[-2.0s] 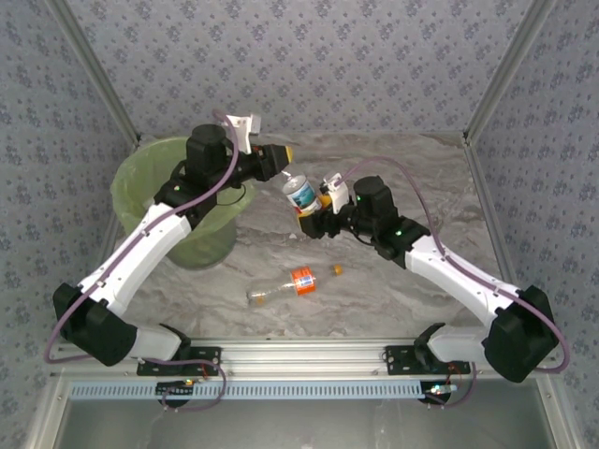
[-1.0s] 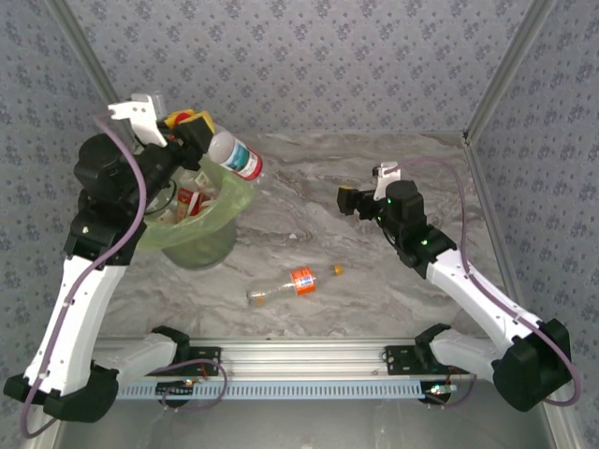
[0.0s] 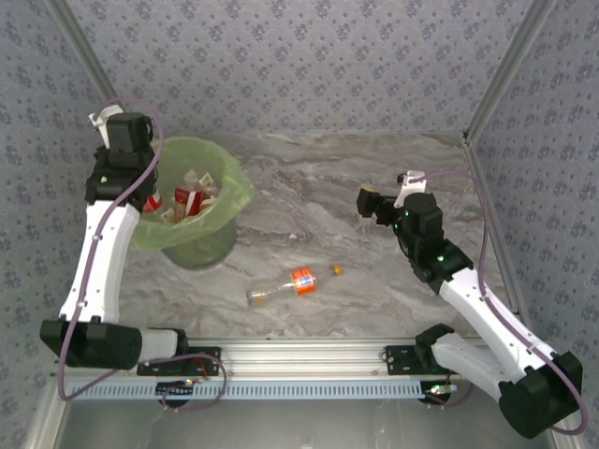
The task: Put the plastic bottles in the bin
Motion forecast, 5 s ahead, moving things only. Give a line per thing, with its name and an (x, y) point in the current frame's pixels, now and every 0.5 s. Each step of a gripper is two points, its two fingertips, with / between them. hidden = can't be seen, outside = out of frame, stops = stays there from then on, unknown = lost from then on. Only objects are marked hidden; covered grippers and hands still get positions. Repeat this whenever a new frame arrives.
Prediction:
clear water bottle with red cap: (150, 186) (156, 184) (163, 181) stops
clear soda bottle with orange cap: (292, 284) (292, 284) (292, 284) (292, 284) (292, 284) (292, 284) (291, 285) (291, 284) (291, 277) (291, 259) (300, 222)
robot's left gripper: (111, 150)/(125, 145) (161, 139)/(203, 139) (225, 152)/(263, 163) (281, 192)/(307, 221) (274, 238)/(294, 267) (273, 264)/(292, 292) (280, 276)/(292, 303) (283, 280)/(292, 302) (281, 272)/(293, 290) (281, 260)/(296, 276) (294, 218)/(313, 232)
robot's right gripper: (366, 189)/(401, 191) (375, 192)/(409, 198) (378, 193)/(411, 201) (378, 206)/(411, 213) (372, 230)/(406, 232) (375, 236)/(408, 240) (378, 236)/(412, 241) (381, 238)/(415, 244) (384, 237)/(418, 244) (377, 236)/(410, 241) (362, 233)/(392, 233)

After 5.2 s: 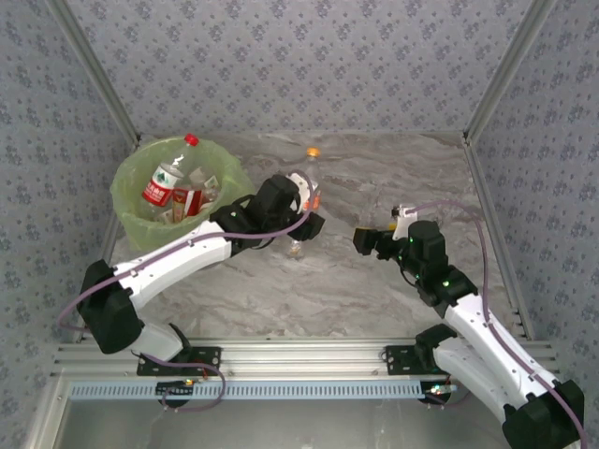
clear soda bottle with orange cap: (305, 205) (265, 169) (225, 132) (177, 117) (159, 143) (167, 163) (166, 170) (168, 187) (179, 203) (183, 207) (179, 197)
robot's left gripper: (298, 207)/(318, 219) (294, 166)/(317, 176) (243, 128)/(270, 136) (170, 116)/(202, 121) (156, 152)/(183, 163) (158, 163)/(181, 179) (154, 169)/(174, 187) (157, 160)/(185, 188) (185, 161)/(201, 180) (203, 173)/(211, 185) (201, 164)/(213, 180)
robot's right gripper: (357, 229)/(387, 227) (344, 211)/(374, 204) (341, 210)/(371, 201) (336, 209)/(365, 200) (333, 207)/(363, 196) (334, 210)/(364, 198) (334, 209)/(364, 196) (334, 211)/(365, 199) (336, 211)/(367, 199) stops

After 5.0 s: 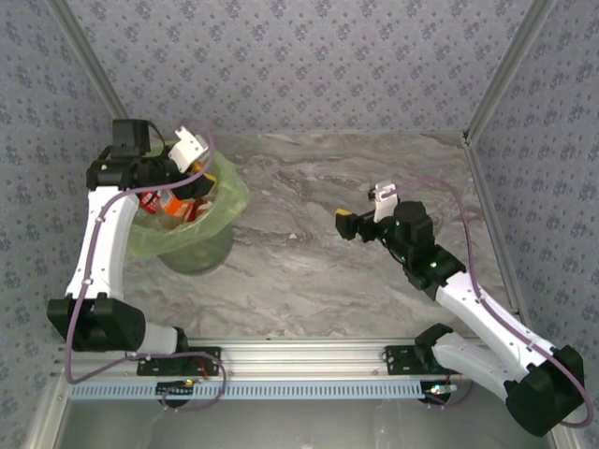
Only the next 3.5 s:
clear water bottle with red cap: (163, 186) hidden (165, 187) (144, 190) (118, 194) (93, 197) (87, 197) (81, 197)
clear soda bottle with orange cap: (179, 197) (186, 210) (187, 210) (166, 211) (139, 213) (112, 215) (107, 216) (101, 216)
bin with green liner: (180, 207) (180, 207) (177, 206) (156, 208) (130, 210) (104, 212) (100, 213) (95, 213)
robot's left gripper: (200, 164)/(213, 180) (214, 131)/(250, 159) (274, 172)/(308, 180) (240, 204)/(272, 204) (186, 207)/(217, 199) (176, 200)/(209, 196) (179, 217)/(211, 217) (176, 216)/(207, 215)
robot's right gripper: (339, 211)/(370, 199) (343, 210)/(375, 200) (371, 198)/(406, 200) (409, 200)/(444, 209) (419, 214)/(451, 224) (411, 214)/(442, 220) (400, 216)/(432, 218) (401, 214)/(433, 217)

